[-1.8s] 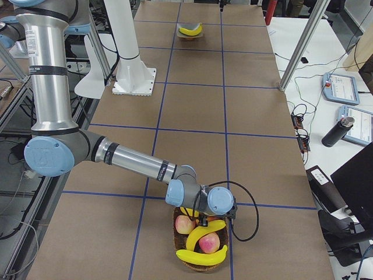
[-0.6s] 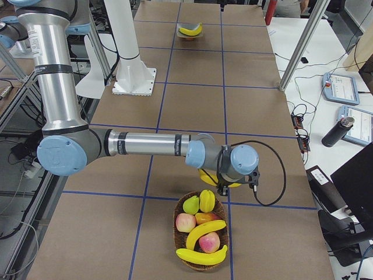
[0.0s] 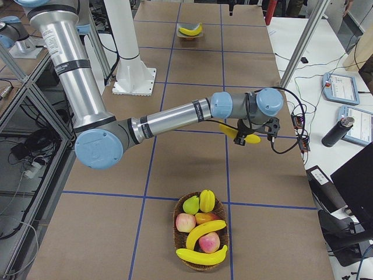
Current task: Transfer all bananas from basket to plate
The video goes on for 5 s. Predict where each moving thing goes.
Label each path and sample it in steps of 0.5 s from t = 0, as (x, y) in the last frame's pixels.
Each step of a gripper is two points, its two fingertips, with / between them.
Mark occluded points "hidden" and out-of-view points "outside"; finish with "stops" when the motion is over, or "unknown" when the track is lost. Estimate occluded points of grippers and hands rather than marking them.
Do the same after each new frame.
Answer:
yellow banana: (238, 135) (241, 118) (245, 103) (251, 92) (248, 84) (242, 77) (237, 73) (234, 70) (230, 68) (228, 67) (227, 65)
robot's left gripper: (231, 9)/(230, 15) (233, 28)/(234, 31) (232, 38)/(234, 38) (225, 51)/(228, 48) (220, 57)/(225, 51) (217, 60)/(224, 51) (216, 61)/(223, 51) (215, 61)/(222, 51) stops
robot's right gripper: (237, 133)/(236, 142) (239, 110)/(236, 118) (244, 96)/(241, 104) (247, 87)/(246, 96) (244, 78)/(242, 86) (240, 71)/(237, 79) (235, 69)/(232, 76) (231, 66)/(228, 73) (230, 64)/(227, 71) (229, 64)/(226, 70) (227, 62)/(224, 69)

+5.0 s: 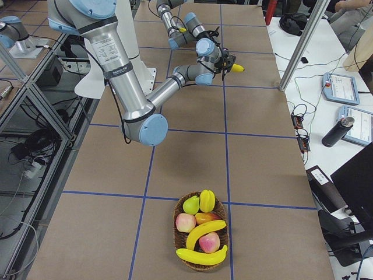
yellow banana: (227, 65) (226, 66) (225, 66) (225, 65) (226, 65) (227, 65) (229, 61) (233, 45) (237, 29) (233, 19) (224, 11)
robot's left gripper: (214, 63)/(221, 53) (215, 62)/(220, 55) (216, 62)/(220, 56) (216, 62)/(220, 57) (217, 61)/(220, 57) (217, 61)/(220, 57) (220, 59)/(223, 55) (232, 49)/(234, 45) (233, 27)/(235, 25) (225, 5)/(227, 5) outside
robot's right gripper: (227, 62)/(224, 69) (225, 63)/(222, 70) (225, 62)/(221, 69) (224, 62)/(221, 69) (224, 62)/(220, 69) (225, 57)/(218, 70) (227, 55)/(220, 69) (235, 63)/(227, 77) (238, 76)/(230, 90) (238, 87)/(230, 101) (235, 95)/(228, 109)

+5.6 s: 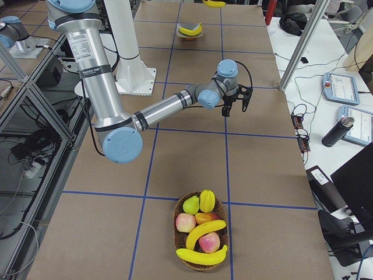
yellow banana: (214, 3) (210, 9) (206, 16) (202, 22) (200, 23) (198, 23) (196, 23) (192, 27) stops
robot's left gripper: outside (198, 13)/(199, 16) (195, 16)/(196, 18) (195, 16)/(195, 18) (194, 15)/(194, 17) (192, 13)/(192, 15) (190, 16)/(190, 18) (189, 16)/(189, 18) (189, 14)/(189, 19) (189, 16)/(188, 19) (192, 15)/(190, 18)
robot's right gripper: (233, 102)/(228, 115) (232, 103)/(226, 117) (231, 105)/(225, 119) (230, 106)/(225, 120) (230, 106)/(224, 120) (229, 107)/(224, 121) (229, 108)/(223, 122) (229, 108)/(223, 122) (229, 108)/(223, 122) (229, 110)/(223, 124) (228, 112)/(223, 126)

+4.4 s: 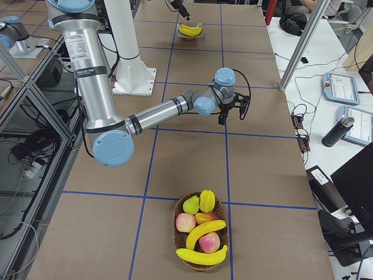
robot's left gripper: (189, 16)/(188, 20) (191, 14)/(190, 18) (202, 16)/(201, 21) (214, 15)/(213, 22) (220, 18)/(219, 25) (222, 20)/(221, 28) (225, 23)/(224, 30) (227, 24)/(226, 31) stops
robot's right gripper: (229, 109)/(223, 123) (228, 112)/(223, 126) (226, 120)/(222, 135) (222, 145)/(220, 161) (219, 175)/(219, 193) (218, 188)/(220, 208) (218, 195)/(222, 216) (223, 203)/(227, 223) (222, 205)/(226, 225) (215, 211)/(219, 231) (212, 214)/(216, 233)

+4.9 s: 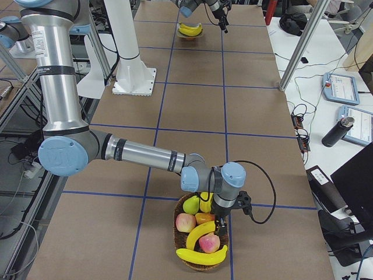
curved yellow banana: (202, 231) (202, 231) (202, 231) (202, 231) (202, 231) (202, 231) (203, 228) (204, 223) (212, 205) (227, 175) (236, 145)
robot's right gripper: (212, 213)/(216, 233) (213, 216)/(216, 232) (212, 218)/(216, 233) (211, 219)/(215, 234) (211, 220)/(214, 234) (211, 220)/(214, 234) (212, 221)/(214, 231) (215, 214)/(217, 223) (215, 203)/(218, 213) (233, 175)/(235, 185) (251, 133)/(250, 142)

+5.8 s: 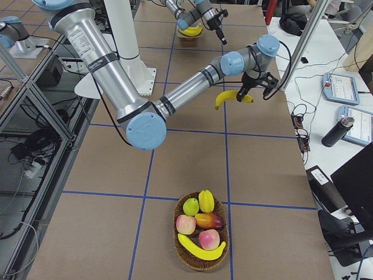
curved yellow banana: (232, 96) (226, 85) (221, 74) (216, 65) (215, 61) stops
robot's left gripper: (225, 44)/(225, 44) (217, 51)/(215, 49) (212, 54)/(210, 49) (213, 55)/(210, 49) (214, 56)/(211, 50) (210, 60)/(207, 54) (207, 62)/(204, 56) (206, 62)/(203, 56) (206, 63)/(203, 57) (206, 63)/(204, 58) (206, 63)/(205, 60)
robot's right gripper: (243, 94)/(239, 99) (238, 75)/(234, 81) (232, 73)/(227, 78) (223, 64)/(219, 68) (222, 63)/(217, 67) stops

